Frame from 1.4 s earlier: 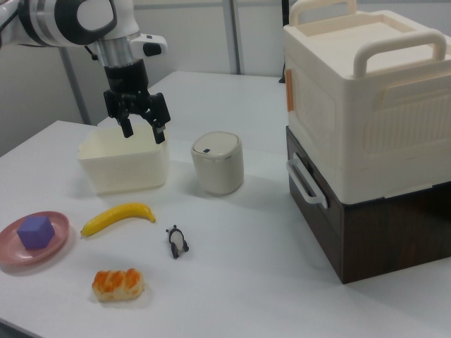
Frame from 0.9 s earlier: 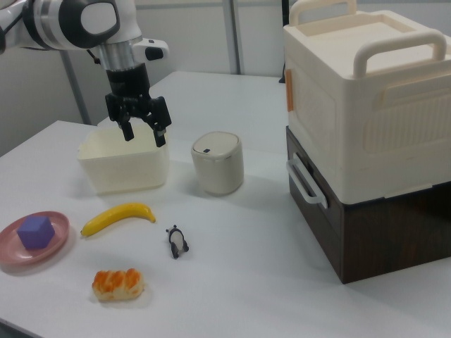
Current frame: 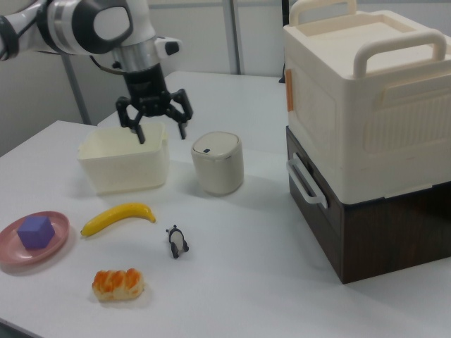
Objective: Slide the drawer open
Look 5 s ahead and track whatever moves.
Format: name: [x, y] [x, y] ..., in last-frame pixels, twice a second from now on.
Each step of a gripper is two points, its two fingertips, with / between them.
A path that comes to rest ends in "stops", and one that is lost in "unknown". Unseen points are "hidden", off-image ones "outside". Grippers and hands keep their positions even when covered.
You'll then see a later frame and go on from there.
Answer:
dark wooden drawer with white handle: [338, 183] [338, 183] [338, 183] [338, 183] [338, 183] [338, 183] [338, 183] [338, 183] [338, 183] [335, 184] [322, 187]
black robot gripper: [142, 143]/[184, 139] [186, 159]/[226, 150] [230, 176]/[267, 161] [247, 181]/[281, 165] [262, 186]/[292, 170] [274, 188]/[299, 174] [282, 188]/[300, 178] [290, 187]/[301, 182] [294, 188]/[302, 183] [291, 189]/[299, 184] [278, 191]/[286, 187]

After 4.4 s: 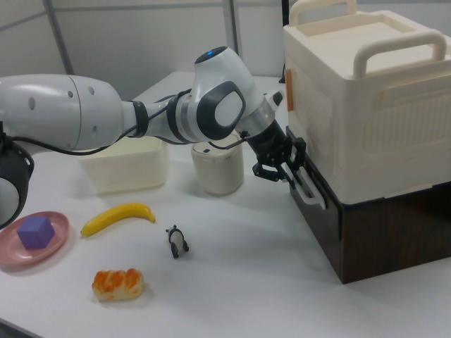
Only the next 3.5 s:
dark wooden drawer with white handle: [337, 184] [324, 186] [312, 189] [300, 192] stops
black robot gripper: [294, 188]/[302, 184] [281, 191]/[288, 187] [267, 194]/[275, 190] [253, 196]/[262, 192] [217, 186]/[244, 177] [187, 174]/[224, 165] [165, 161]/[199, 158] [142, 148]/[175, 152]

